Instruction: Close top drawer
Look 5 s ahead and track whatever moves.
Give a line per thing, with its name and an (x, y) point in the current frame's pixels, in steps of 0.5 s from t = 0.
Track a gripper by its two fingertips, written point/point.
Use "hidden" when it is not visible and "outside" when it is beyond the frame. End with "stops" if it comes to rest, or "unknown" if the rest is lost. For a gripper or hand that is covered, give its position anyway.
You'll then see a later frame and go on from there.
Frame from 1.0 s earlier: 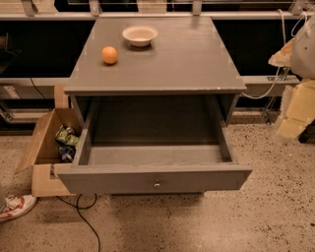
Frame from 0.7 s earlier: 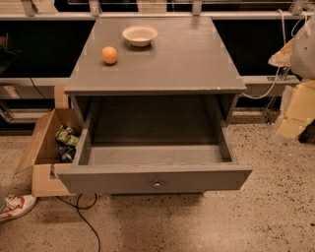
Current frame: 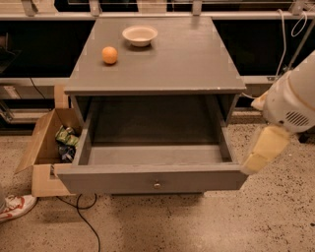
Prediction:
gray top drawer: (156, 145) (156, 145) (156, 145) (156, 145) (156, 145) (156, 144) (156, 143) (156, 143) (156, 142) (156, 138) (156, 132)
robot gripper with yellow fingers: (252, 104)/(245, 171) (244, 120)/(233, 182) (235, 135)/(226, 195) (222, 153)/(220, 208) (211, 178)/(211, 205) (202, 193)/(204, 197) (195, 187)/(197, 190) (195, 184)/(197, 188) (196, 179)/(198, 182) (195, 169)/(196, 173) (191, 161)/(192, 166)

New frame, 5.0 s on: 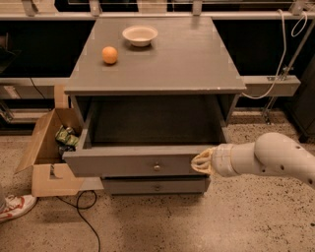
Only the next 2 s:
gray top drawer: (156, 132) (155, 124) (155, 115) (155, 110) (155, 107)
robot gripper with yellow fingers: (191, 161)/(192, 166) (190, 152)/(191, 156) (193, 137)/(194, 141) (194, 128)/(195, 132) (192, 125)/(193, 128)

